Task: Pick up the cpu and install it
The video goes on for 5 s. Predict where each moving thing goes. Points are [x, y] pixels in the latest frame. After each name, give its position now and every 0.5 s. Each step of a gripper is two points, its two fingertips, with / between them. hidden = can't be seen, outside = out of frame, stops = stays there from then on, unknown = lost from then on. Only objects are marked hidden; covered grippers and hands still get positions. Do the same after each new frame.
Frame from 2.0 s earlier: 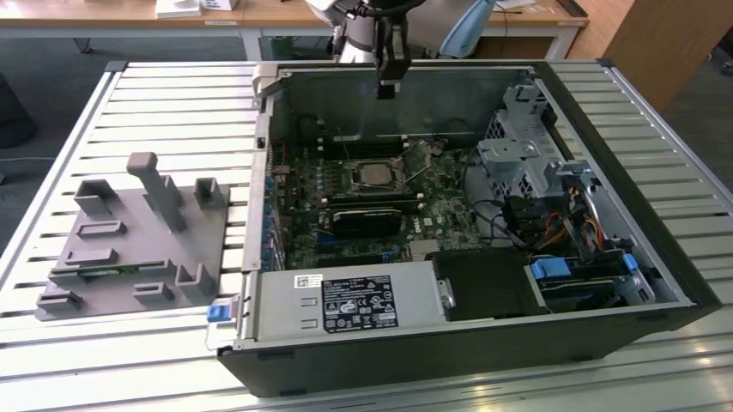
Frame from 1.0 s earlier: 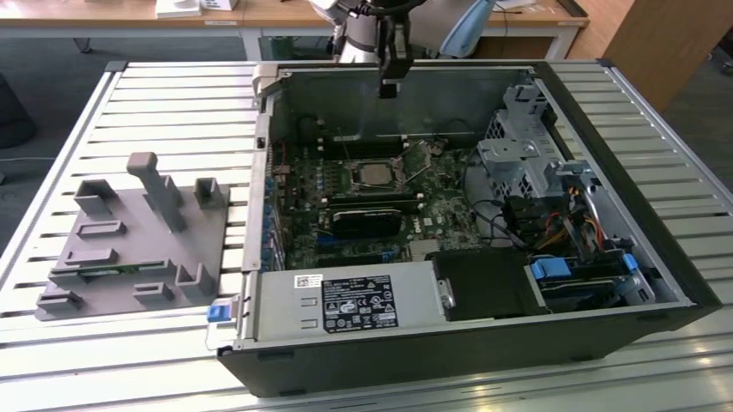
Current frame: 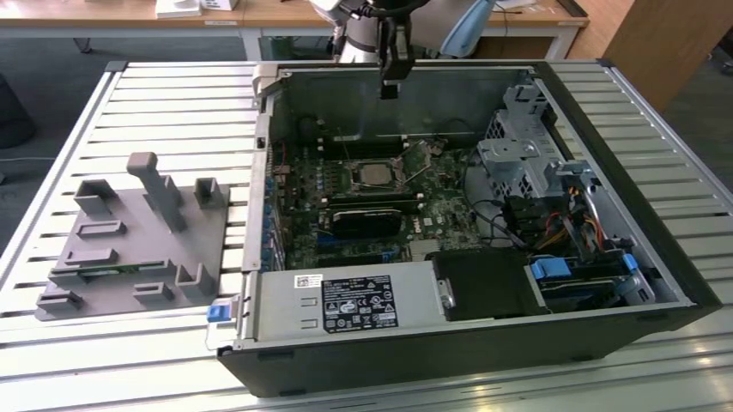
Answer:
gripper: [387, 114]/[387, 114] [387, 114]/[387, 114] [387, 114]/[387, 114] [400, 113]/[400, 113] [401, 113]/[401, 113] [402, 113]/[402, 113] [403, 113]/[403, 113] [404, 113]/[403, 112] stops

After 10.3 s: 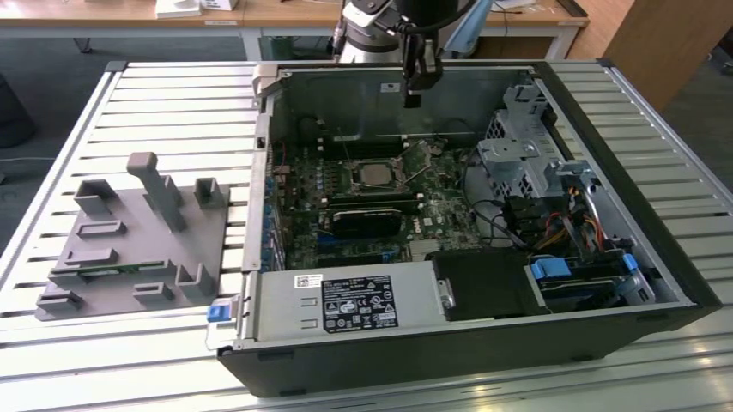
gripper: [410, 122]/[410, 122] [410, 127]/[410, 127] [415, 131]/[415, 130] [418, 135]/[417, 134] [418, 139]/[418, 139] [422, 143]/[422, 143] [421, 147]/[421, 147] [421, 149]/[421, 149] [424, 151]/[424, 151] [423, 155]/[423, 155] [428, 157]/[428, 156]

